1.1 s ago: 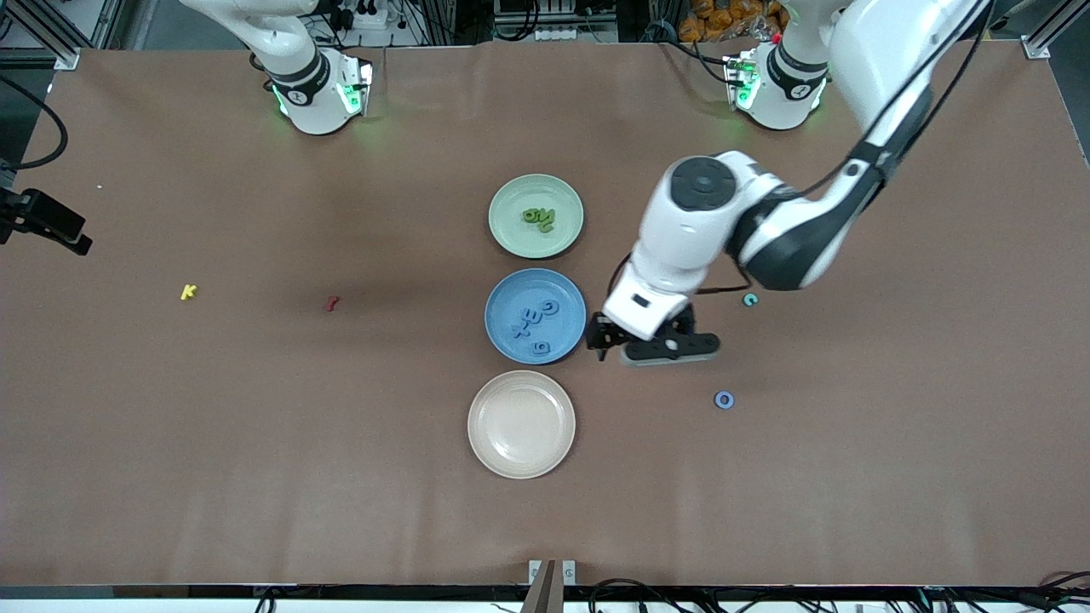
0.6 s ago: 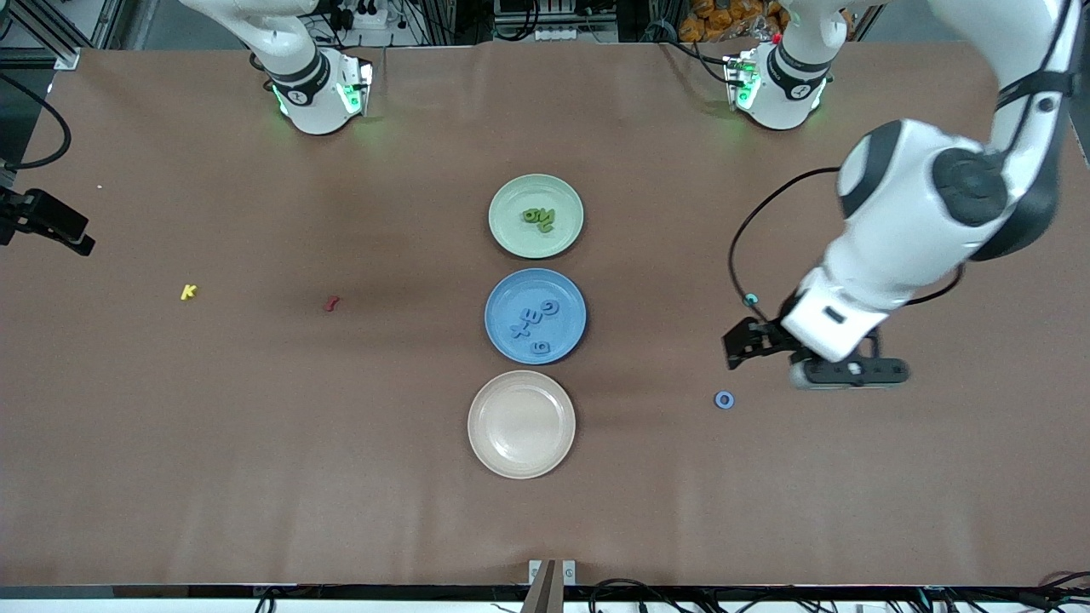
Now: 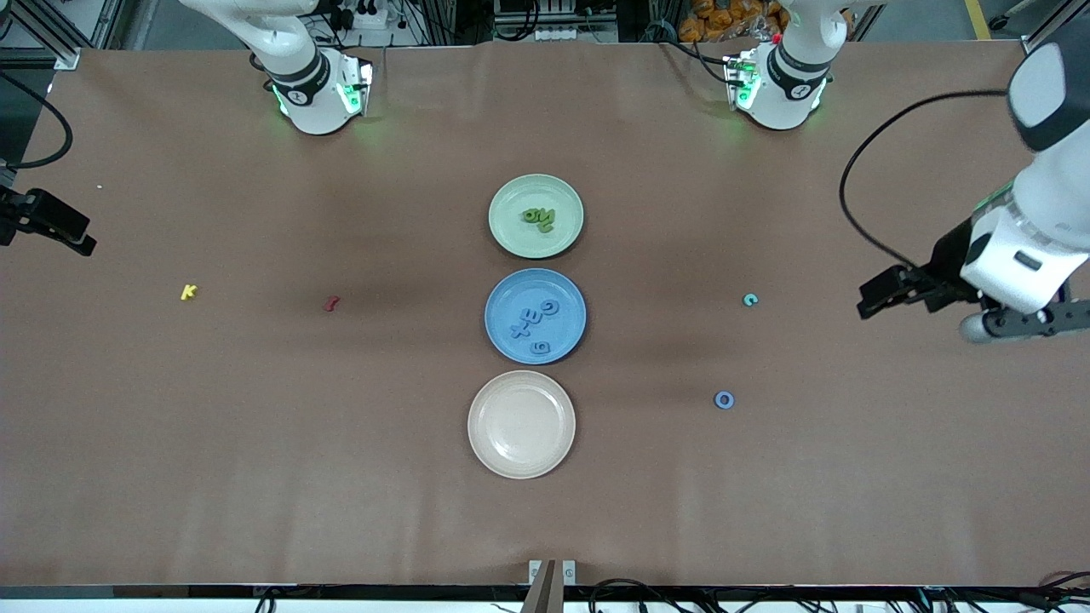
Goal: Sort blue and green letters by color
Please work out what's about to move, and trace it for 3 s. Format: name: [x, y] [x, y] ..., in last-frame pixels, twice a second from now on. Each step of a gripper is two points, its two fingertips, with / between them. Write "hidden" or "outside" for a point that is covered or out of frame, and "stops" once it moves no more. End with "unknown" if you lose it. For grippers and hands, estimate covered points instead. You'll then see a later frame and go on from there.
robot's left gripper: [861, 316]/[922, 309] [922, 245]/[990, 233] [938, 226]/[1012, 220] [950, 231]/[1028, 226] [931, 255]/[1005, 252] [921, 269]/[994, 265] [924, 254]/[997, 248]
robot's right gripper: [15, 239]/[89, 249] [16, 240]/[90, 249] [27, 241]/[100, 249] [34, 242]/[107, 248] [37, 242]/[109, 249] [41, 243]/[113, 249] [54, 249]/[125, 254]

